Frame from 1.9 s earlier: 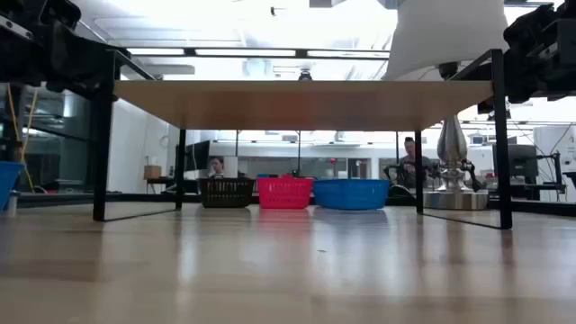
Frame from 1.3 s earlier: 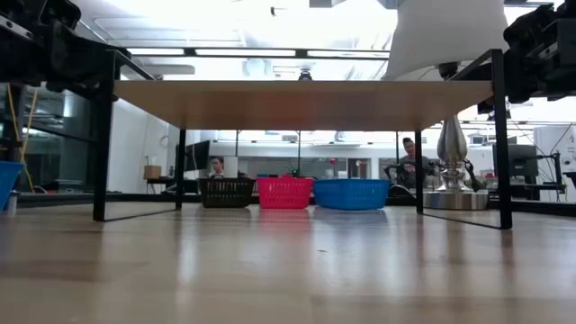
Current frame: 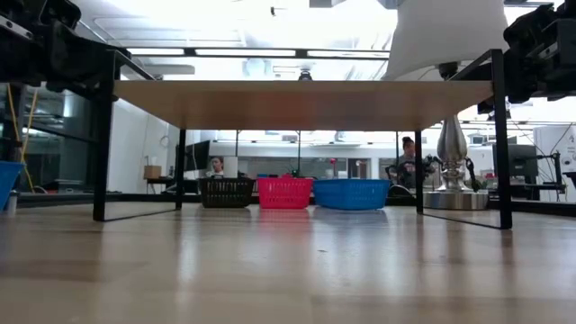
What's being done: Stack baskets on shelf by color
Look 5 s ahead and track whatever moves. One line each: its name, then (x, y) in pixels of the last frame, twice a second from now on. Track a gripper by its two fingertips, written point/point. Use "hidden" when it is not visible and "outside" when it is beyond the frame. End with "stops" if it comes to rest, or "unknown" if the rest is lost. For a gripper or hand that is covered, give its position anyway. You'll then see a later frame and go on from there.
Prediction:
robot's right gripper: (448, 85)/(448, 85) (448, 85)/(448, 85) (448, 85)/(448, 85) (448, 85)/(448, 85) (448, 85)/(448, 85) (448, 85)/(448, 85) (448, 85)/(448, 85) outside outside (517, 15)/(517, 15) outside

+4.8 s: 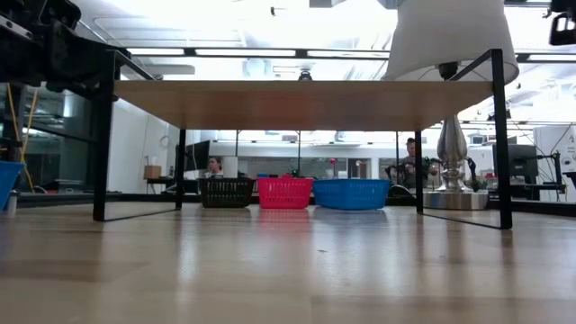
black plastic basket: (574, 186) (574, 186) (574, 186) (574, 186) (574, 186) (574, 187) (573, 190) (570, 178) (566, 104) (556, 4) hidden
robot's right gripper: outside outside outside outside outside outside outside outside outside outside (391, 1)/(391, 1)

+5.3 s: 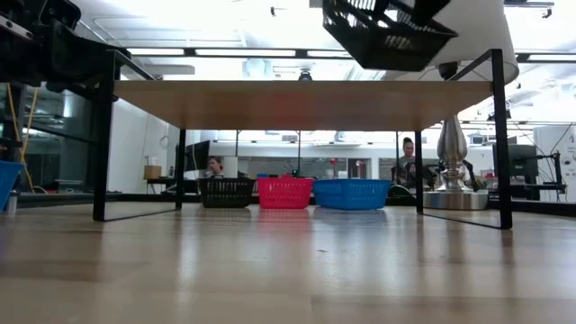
black plastic basket: (387, 31) (398, 35) (406, 57) (409, 62) (409, 62) (408, 62) (410, 62) (426, 59) (433, 58) stops
robot's right gripper: (416, 30)/(416, 30) (427, 34)/(427, 34) (423, 32)/(435, 37) (412, 31)/(430, 39) (353, 35)/(362, 40) (322, 91)/(322, 91) (339, 99)/(339, 99) (347, 102)/(347, 102) (332, 77)/(332, 77) outside outside

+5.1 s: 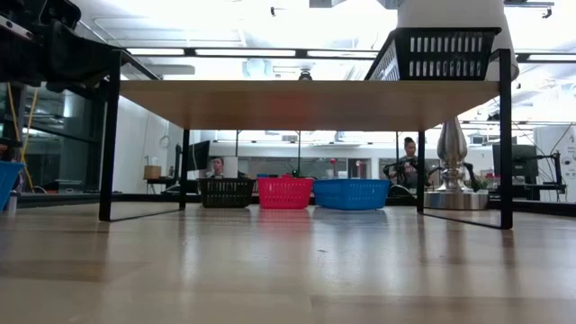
robot's left gripper: (128, 55)/(128, 55) (128, 28)/(128, 28) (160, 21)/(160, 15) (209, 72)/(224, 67) (207, 146)/(224, 141) (191, 157)/(210, 155) (188, 168)/(208, 167) (191, 185)/(211, 184) (191, 185)/(210, 185) (188, 188)/(205, 189) (188, 199)/(200, 201)
robot's right gripper: outside outside outside (396, 26)/(396, 26) (394, 30)/(394, 30) stops

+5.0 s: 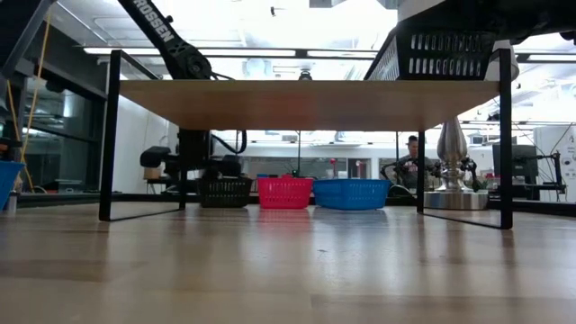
black plastic basket: (224, 193) (218, 165) (207, 93) (213, 31) (237, 24) (264, 35) (281, 38) (291, 34) (323, 15) (362, 6) (402, 2)
robot's left gripper: (187, 200)/(201, 201) (196, 173)/(197, 173) (188, 88)/(188, 88) (193, 39)/(193, 39) (223, 22)/(223, 22) (245, 37)/(245, 37) (266, 27)/(266, 27) (272, 21)/(273, 21) outside outside outside
robot's right gripper: (396, 33)/(396, 33) (396, 33)/(396, 33) (395, 30)/(395, 30) (394, 3)/(394, 3) outside outside (305, 16)/(321, 10) (316, 26)/(318, 25) (346, 7)/(346, 7) outside outside

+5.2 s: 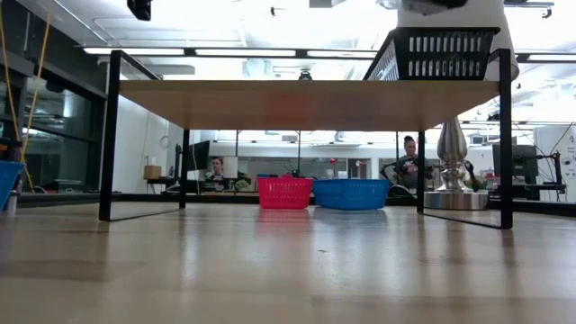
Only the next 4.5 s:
black plastic basket: (421, 0) (431, 4) (433, 10) (436, 16) (436, 27) (436, 36) (436, 41) stops
robot's right gripper: (401, 9)/(401, 9) (403, 34)/(403, 34) (399, 39)/(399, 39) (397, 39)/(397, 39) (396, 42)/(396, 42) (393, 56)/(393, 56) (395, 56)/(392, 58) (396, 43)/(390, 48) (392, 55)/(392, 55) (382, 53)/(382, 53)

